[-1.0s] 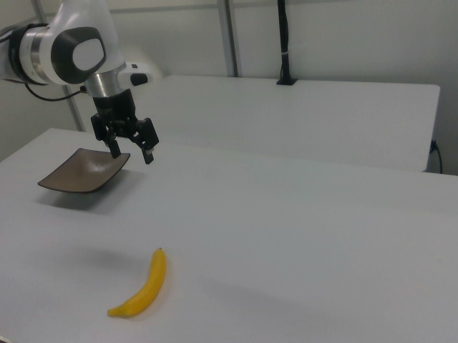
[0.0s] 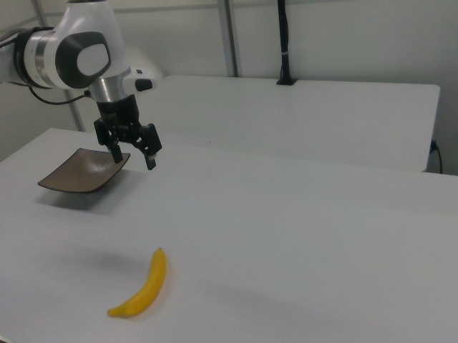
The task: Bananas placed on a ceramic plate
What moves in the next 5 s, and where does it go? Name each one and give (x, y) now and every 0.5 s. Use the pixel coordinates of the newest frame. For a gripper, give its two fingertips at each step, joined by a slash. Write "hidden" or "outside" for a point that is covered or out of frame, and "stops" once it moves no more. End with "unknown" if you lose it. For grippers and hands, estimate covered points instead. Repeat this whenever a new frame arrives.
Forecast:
yellow banana: (147, 291) (147, 291) (147, 291) (147, 291) (147, 291) (147, 291) (141, 267) (135, 239) (129, 211) (109, 171) (95, 160)
gripper: (152, 169)/(121, 163) (150, 200)/(118, 194) (151, 239)/(119, 233) (158, 265)/(126, 261) (162, 283)/(128, 278) (163, 294)/(133, 291) (155, 294)/(144, 293) (155, 262)/(144, 259) (138, 218)/(129, 214) (114, 174)/(107, 169) (98, 166)/(91, 160)

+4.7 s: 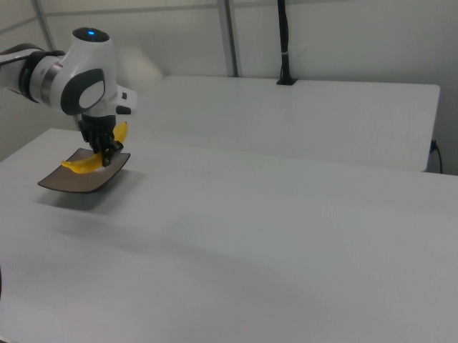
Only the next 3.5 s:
yellow banana: (101, 155) (91, 164) (91, 172) stops
gripper: (106, 165)/(99, 159) (95, 173)/(89, 167) (96, 174)/(79, 158) (104, 176)/(82, 165) (116, 180)/(86, 178) (132, 174)/(102, 172) (138, 172)/(108, 166) (137, 175)/(108, 169)

